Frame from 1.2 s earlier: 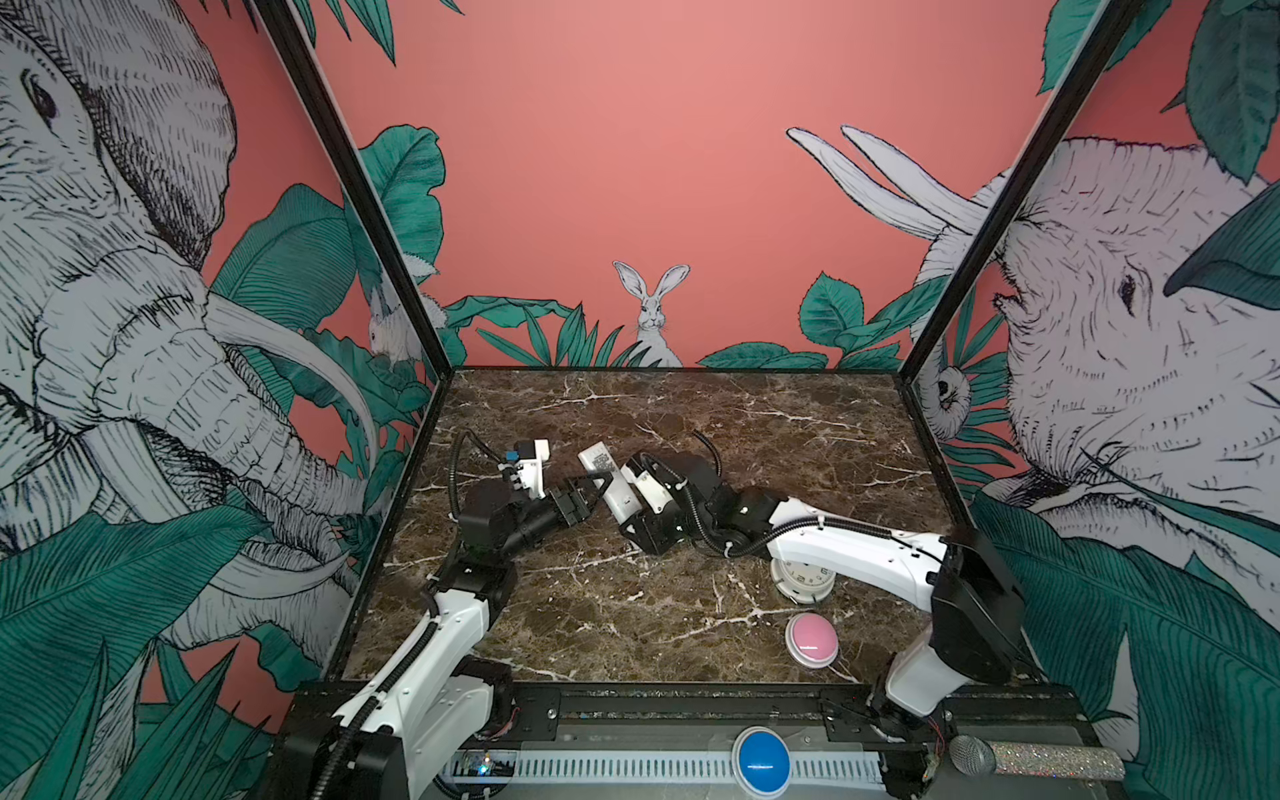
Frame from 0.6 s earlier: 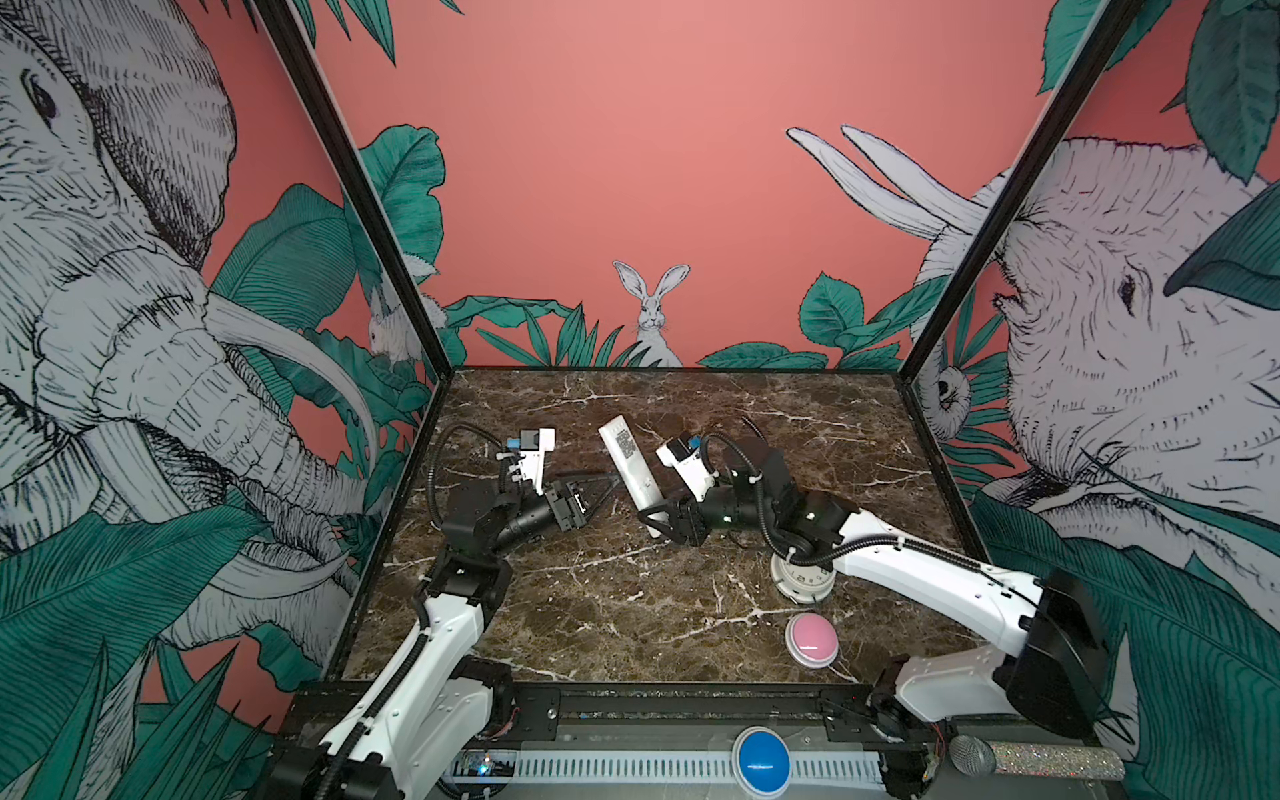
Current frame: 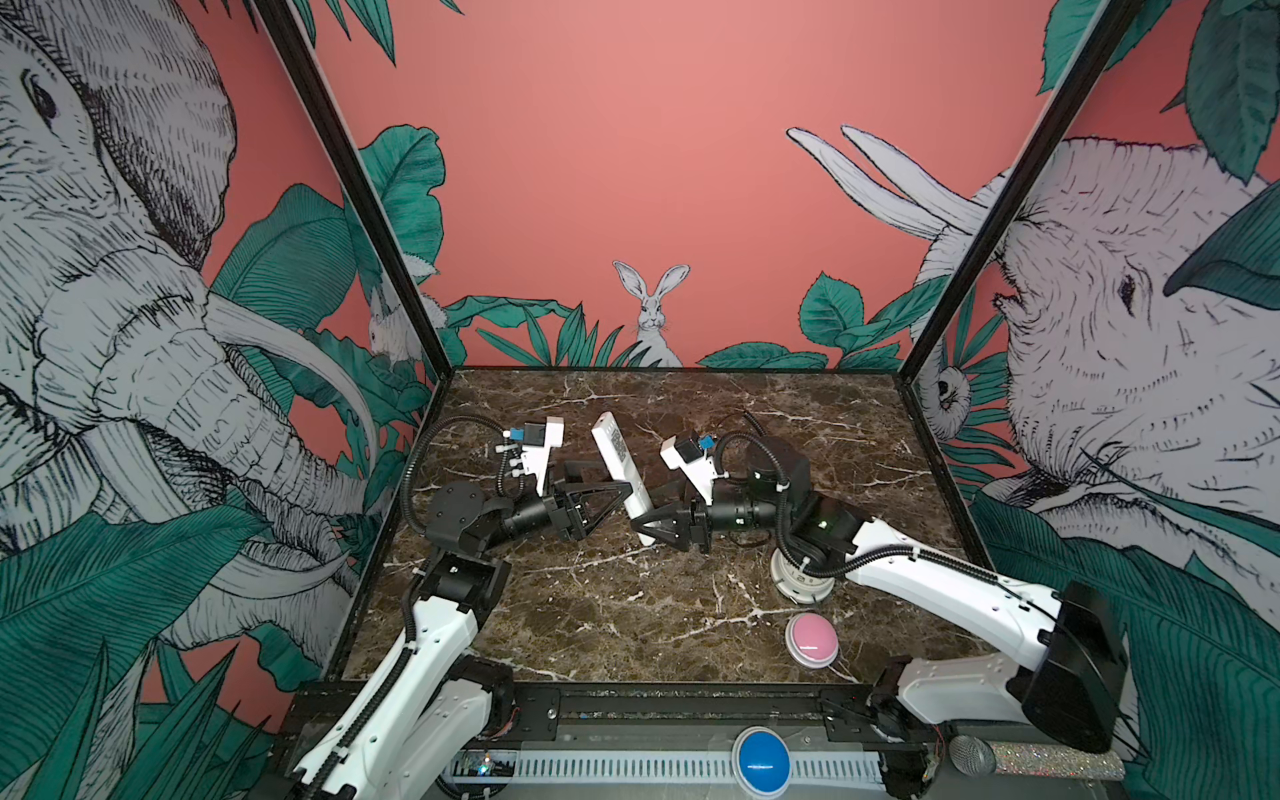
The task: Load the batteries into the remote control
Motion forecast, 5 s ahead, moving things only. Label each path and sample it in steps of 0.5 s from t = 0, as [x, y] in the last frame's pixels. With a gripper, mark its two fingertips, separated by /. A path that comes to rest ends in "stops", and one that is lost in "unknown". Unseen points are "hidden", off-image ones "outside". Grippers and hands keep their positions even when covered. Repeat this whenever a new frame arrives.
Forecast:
white remote control: [626, 480] [624, 484] [623, 483] [622, 476] [614, 479] [601, 501] [588, 522] [591, 540] [589, 555] [586, 564] [586, 567]
robot's left gripper: [624, 468]/[630, 487] [634, 472]/[637, 486] [635, 471]/[639, 485] [630, 467]/[639, 475] [611, 463]/[628, 464] [593, 494]/[616, 492] [582, 516]/[606, 515] [584, 532]/[609, 532] [582, 547]/[607, 547] [580, 558]/[604, 558] [579, 562]/[602, 562]
robot's right gripper: [634, 526]/[639, 507] [635, 535]/[636, 515] [636, 534]/[637, 514] [635, 540]/[646, 500] [655, 523]/[684, 485] [682, 513]/[721, 480] [684, 512]/[724, 480] [685, 516]/[724, 484] [679, 521]/[717, 489] stops

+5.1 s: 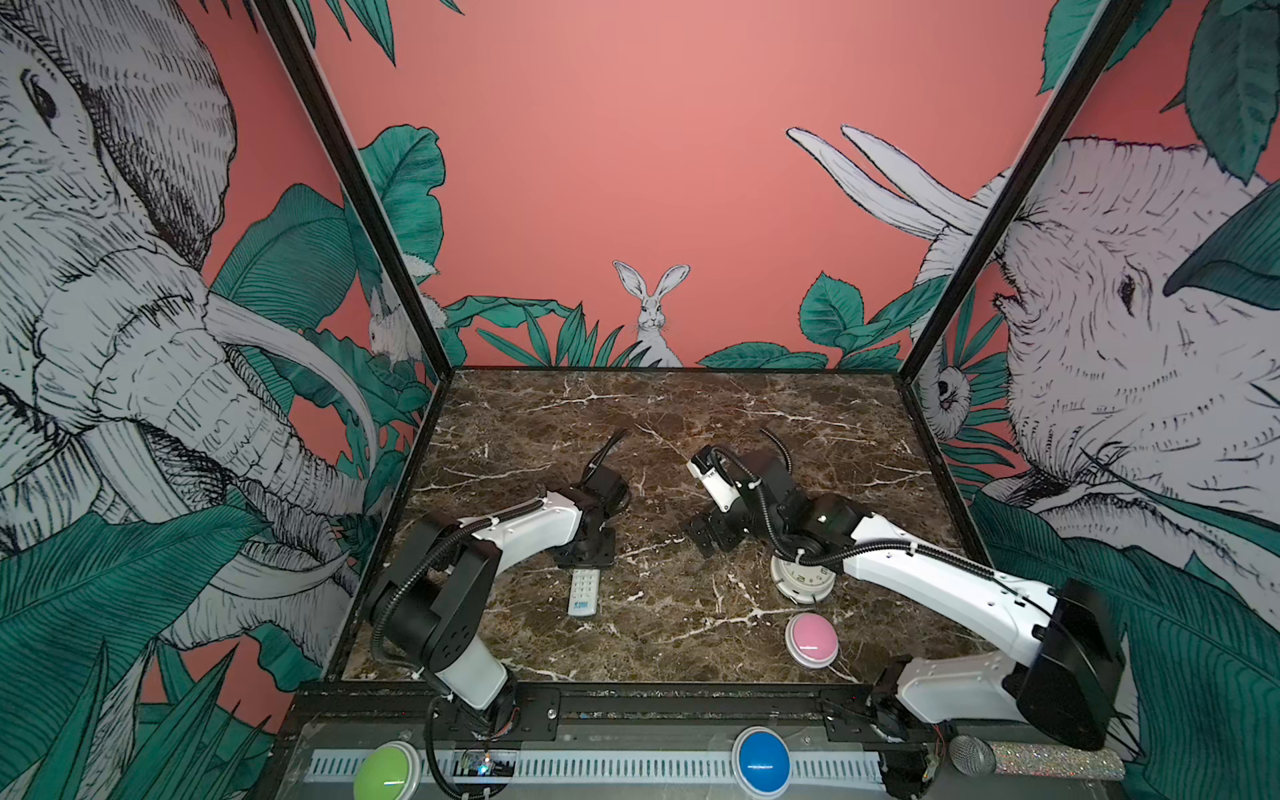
robot's left gripper: [579, 562]/[603, 562] [582, 560]/[606, 559] [582, 559]/[606, 559] [581, 558]/[609, 558] [572, 560]/[616, 559] [540, 517]/[591, 517] [478, 510]/[533, 502] [479, 495]/[531, 494] [479, 481]/[528, 479] [481, 471]/[529, 468] [491, 472]/[539, 472]
robot's right gripper: [682, 523]/[719, 493] [682, 523]/[719, 492] [684, 519]/[722, 489] [692, 516]/[731, 485] [705, 510]/[747, 481] [773, 500]/[823, 485] [833, 496]/[886, 501] [837, 489]/[889, 492] [829, 479]/[879, 482] stops

